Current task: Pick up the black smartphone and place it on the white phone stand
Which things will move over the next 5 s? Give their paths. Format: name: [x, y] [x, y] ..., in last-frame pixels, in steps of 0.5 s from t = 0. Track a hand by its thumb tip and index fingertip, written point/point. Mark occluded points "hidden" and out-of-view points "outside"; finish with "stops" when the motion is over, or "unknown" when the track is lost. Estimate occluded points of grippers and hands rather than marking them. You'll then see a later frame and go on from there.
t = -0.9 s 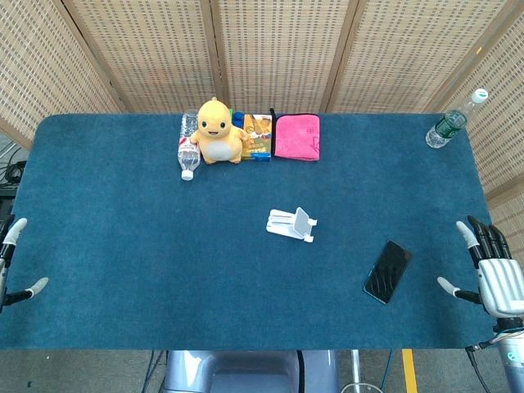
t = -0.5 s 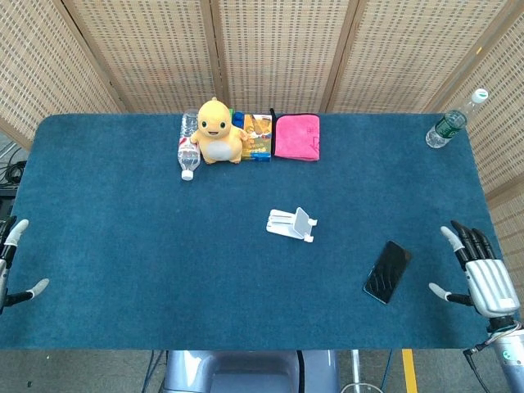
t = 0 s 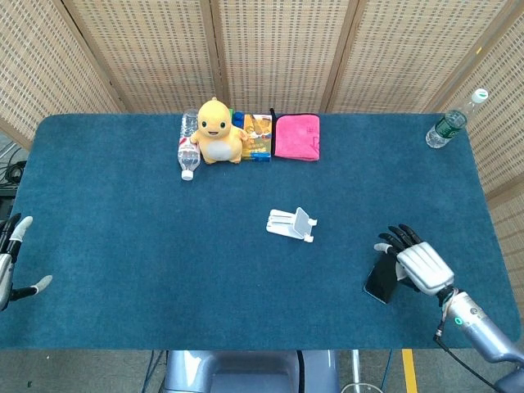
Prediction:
black smartphone: [387, 272] [387, 272] [387, 272] [404, 283] [406, 286] [407, 287] [407, 287] [407, 287] [407, 285] [404, 284] [389, 258]
left robot hand: [51, 277]/[31, 218] [53, 275]/[34, 216] [59, 276]/[43, 216] stops
right robot hand: [398, 278]/[375, 246] [378, 266]/[358, 245] [399, 269]/[381, 248] [426, 283]/[414, 261] [412, 290]/[396, 248] [397, 301]/[381, 255] [392, 303]/[377, 261] [397, 303]/[384, 262] [398, 302]/[388, 265] [395, 300]/[386, 264] [378, 275]/[374, 237]

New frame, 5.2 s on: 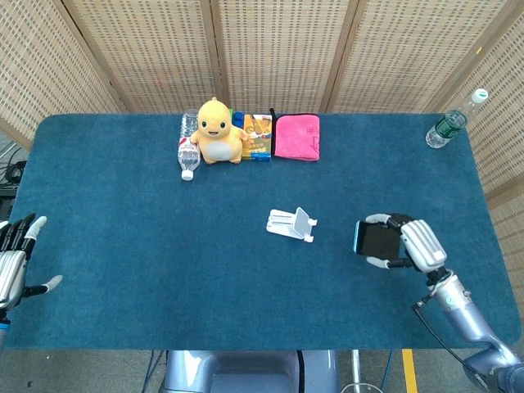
black smartphone: [380, 242] [342, 211] [316, 198] [302, 200] [290, 209] [290, 211] [294, 215] stops
right robot hand: [368, 259]/[367, 219] [332, 228]/[337, 191] [304, 213]/[314, 178] [291, 214]/[300, 179] [278, 223]/[285, 187] [278, 225]/[285, 191] [282, 227]/[289, 194] [284, 231]/[290, 192] [292, 231]/[303, 178] [332, 226]/[342, 169] [380, 225]/[388, 167]

